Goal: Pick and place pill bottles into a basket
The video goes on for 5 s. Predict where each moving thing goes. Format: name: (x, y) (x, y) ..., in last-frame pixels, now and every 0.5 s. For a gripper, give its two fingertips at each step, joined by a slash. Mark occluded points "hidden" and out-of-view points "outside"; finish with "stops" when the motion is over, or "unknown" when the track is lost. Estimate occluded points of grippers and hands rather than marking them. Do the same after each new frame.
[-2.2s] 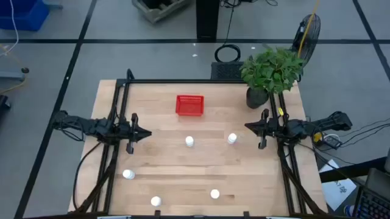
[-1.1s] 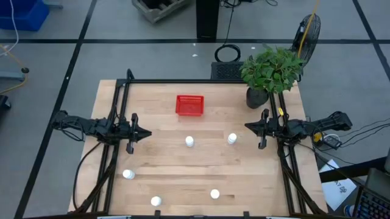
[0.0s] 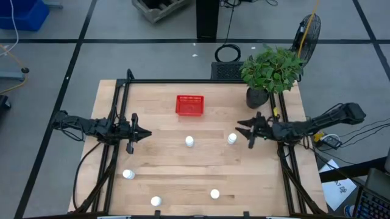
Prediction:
white pill bottle: (232, 139) (232, 139) (232, 139) (232, 139) (232, 139) (229, 139) (219, 133) (206, 121) (194, 108) (194, 103) (196, 102)
robot's right gripper: (235, 126)/(237, 120) (224, 138)/(229, 125) (229, 141)/(233, 130) (229, 143)/(234, 132) (229, 142)/(233, 134) (230, 140)/(232, 135) (219, 134)/(221, 129) (202, 125)/(204, 120) (193, 107)/(196, 102) (193, 101)/(196, 97) (194, 101)/(197, 97)

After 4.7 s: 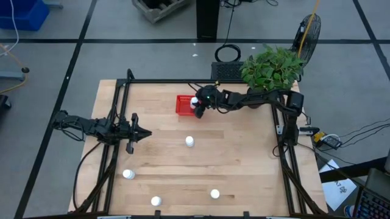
robot's right gripper: (193, 102)/(196, 98) (195, 101)/(198, 97) (195, 101)/(198, 97) (195, 102)/(198, 98) (195, 102)/(199, 98) (192, 102)/(197, 96) (196, 113)/(199, 105) (202, 149)/(202, 139) (209, 178)/(208, 167) (218, 198)/(214, 185) (219, 206)/(214, 189)

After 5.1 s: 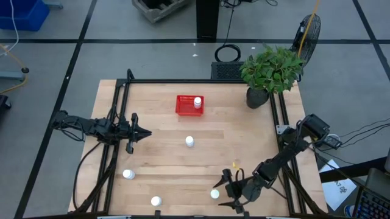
white pill bottle: (214, 194) (214, 194) (214, 194) (214, 194) (214, 194) (212, 190) (205, 173) (196, 123) (196, 114) (194, 108) (195, 108)
robot's right gripper: (217, 204)/(213, 188) (217, 203)/(212, 187) (216, 203)/(212, 188) (215, 201)/(212, 189) (214, 199)/(212, 190) (211, 195)/(210, 187) (204, 175)/(203, 167) (194, 124)/(197, 118) (193, 106)/(196, 101) stops

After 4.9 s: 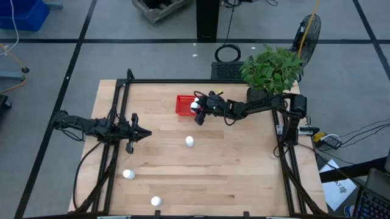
robot's right gripper: (192, 107)/(195, 102) (192, 108)/(195, 104) (192, 109)/(196, 103) (189, 110)/(194, 102) (186, 133)/(187, 122) (187, 142)/(188, 131) (188, 142)/(189, 132) (187, 143)/(188, 133) stops

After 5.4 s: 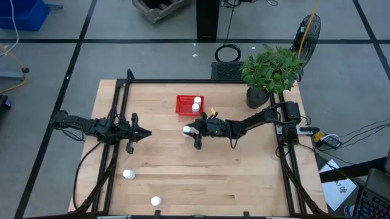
white pill bottle: (187, 131) (183, 109) (181, 100) (180, 101) (179, 102) (179, 102) (183, 104) (184, 105) (182, 105) (179, 106) (178, 106)
robot's right gripper: (184, 130)/(185, 125) (178, 107)/(180, 102) (181, 95)/(184, 90) (179, 101)/(182, 96) (176, 101)/(178, 97) (175, 101)/(179, 96) (175, 100)/(179, 94) (175, 103)/(179, 94) (191, 118)/(193, 109) (210, 137)/(210, 136) (228, 138)/(228, 138)

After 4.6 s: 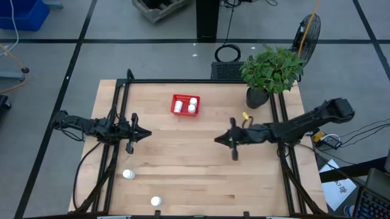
robot's left gripper: (152, 133)/(152, 134) (152, 133)/(151, 134) (148, 116)/(148, 117) (153, 102)/(154, 103) (169, 97)/(170, 98) (178, 93)/(184, 95) (177, 103)/(185, 105) (173, 105)/(181, 107) (173, 109)/(181, 112) stops
robot's right gripper: (214, 139)/(214, 138) (230, 136)/(230, 136) (237, 133)/(237, 133) stops

